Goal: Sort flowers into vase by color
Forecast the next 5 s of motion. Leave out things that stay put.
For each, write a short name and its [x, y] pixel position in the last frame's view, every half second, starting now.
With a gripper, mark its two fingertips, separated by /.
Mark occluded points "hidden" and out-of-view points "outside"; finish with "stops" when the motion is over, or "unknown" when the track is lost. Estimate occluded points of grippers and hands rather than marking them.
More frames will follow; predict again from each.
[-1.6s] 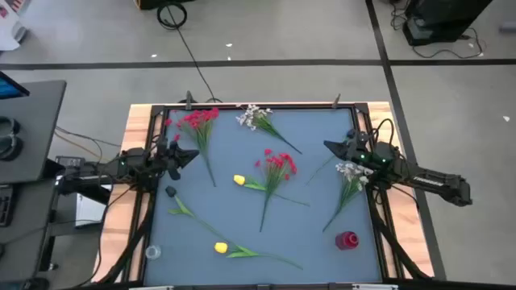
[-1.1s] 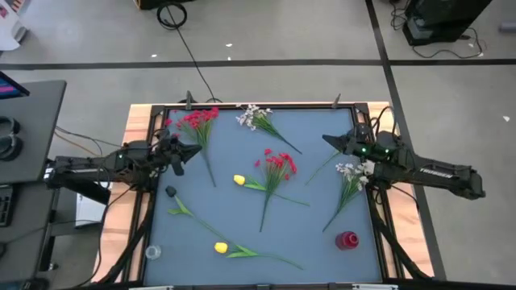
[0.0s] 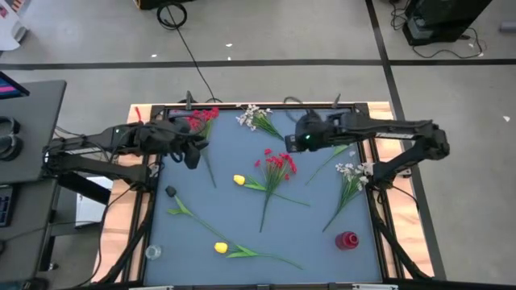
white flower bunch: [349, 188] [349, 188] [349, 188] [349, 188] [349, 188] [347, 187] [339, 178] [324, 159] [305, 139] [293, 128] [283, 121]
robot's left gripper: [203, 139]/[207, 145] [205, 143]/[209, 149] [207, 140]/[212, 145] [209, 139]/[214, 145] [212, 142]/[216, 148] [212, 142]/[217, 148] [212, 142]/[216, 148] [215, 147]/[218, 152] [232, 142]/[234, 148] [245, 150]/[246, 158] [261, 146]/[262, 160]
robot's right gripper: [295, 146]/[301, 145] [317, 174]/[325, 173] [317, 193]/[325, 193] [336, 210]/[344, 211] [342, 199]/[350, 202] [343, 197]/[349, 199] [338, 192]/[338, 192] [324, 178]/[324, 178] [309, 155]/[310, 155] [296, 146]/[296, 146] [284, 140]/[284, 139]

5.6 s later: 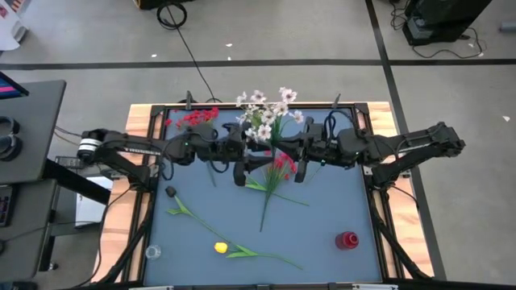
white flower bunch: [270, 121] [274, 121] [279, 121] [281, 119] [283, 116] [295, 112] [319, 108] [331, 122] [352, 142] [352, 144] [335, 135]
robot's left gripper: [276, 149]/[275, 160] [277, 152]/[277, 153] [277, 153]/[277, 154] [277, 152]/[277, 152] [277, 149]/[277, 151] [260, 137]/[261, 146] [247, 134]/[248, 144] stops
robot's right gripper: [272, 142]/[272, 141] [275, 141]/[276, 136] [273, 152]/[275, 136] [268, 146]/[268, 139] [268, 140]/[268, 139] [281, 133]/[281, 133] [303, 127]/[303, 126] [309, 142]/[309, 142] [339, 157]/[338, 157] [335, 164]/[335, 163] [320, 151]/[319, 150]

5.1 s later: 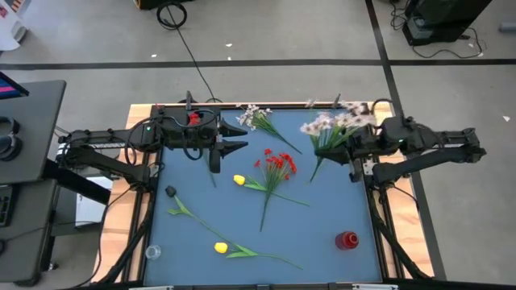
white flower bunch: [332, 133] [335, 149] [339, 164] [370, 184] [377, 205] [373, 217] [366, 229] [358, 242] [364, 251] [371, 253] [375, 253]
robot's right gripper: [315, 153]/[314, 153] [310, 156]/[310, 155] [325, 180]/[324, 180] [356, 210]/[355, 210] [362, 229]/[361, 229] [359, 230]/[358, 230] [356, 243]/[354, 242] [356, 249]/[348, 244] [366, 249]/[358, 244] [370, 234]/[359, 226] [350, 200]/[346, 188]

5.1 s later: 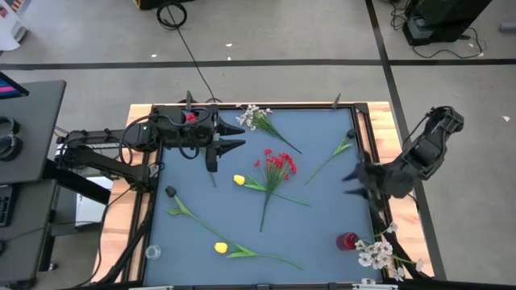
black tulip: [334, 155] [334, 155] [334, 155] [334, 155] [333, 155] [332, 154] [328, 149] [322, 133] [321, 125] [344, 160] [364, 194]
robot's right gripper: [345, 192]/[343, 180] [304, 164]/[309, 157] [307, 151]/[317, 153] [324, 150]/[333, 153] [328, 154]/[336, 158] [331, 153]/[334, 155] [328, 150]/[329, 150] [322, 135]/[322, 135] [321, 137]/[321, 137] [341, 173]/[341, 173] [353, 206]/[353, 206]

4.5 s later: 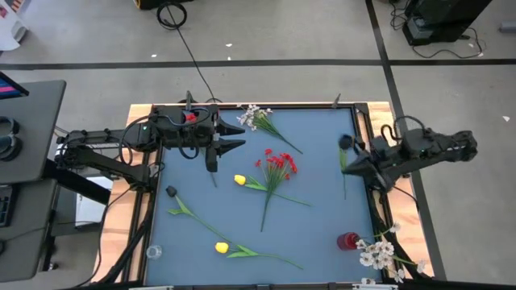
black tulip: [344, 160] [364, 194] [377, 215] [377, 221] [375, 227] [371, 232] [373, 234] [374, 235] [374, 237] stops
robot's right gripper: [341, 173]/[341, 173] [353, 206]/[353, 206] [373, 225]/[373, 225] [371, 229]/[371, 229] [371, 233]/[370, 233] [373, 237]/[366, 235] [379, 241]/[362, 236] [365, 232]/[349, 222] [335, 203]/[330, 189] [305, 185]/[308, 173] [284, 158]/[291, 149]

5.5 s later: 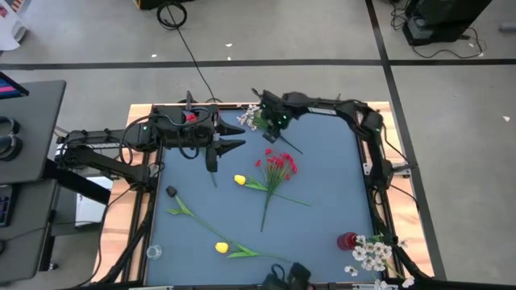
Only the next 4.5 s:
white flower bunch: [264, 125] [264, 125] [264, 127] [264, 127] [264, 114] [267, 99] [304, 115] [346, 155] [367, 177] [368, 196]
robot's right gripper: [272, 135]/[278, 128] [269, 135]/[275, 128] [267, 137]/[273, 130] [272, 139]/[275, 134] [272, 127]/[272, 126] [270, 110]/[271, 110] [303, 132]/[304, 132] [341, 175]/[340, 175] [366, 197]/[366, 196] [363, 213]/[362, 213]

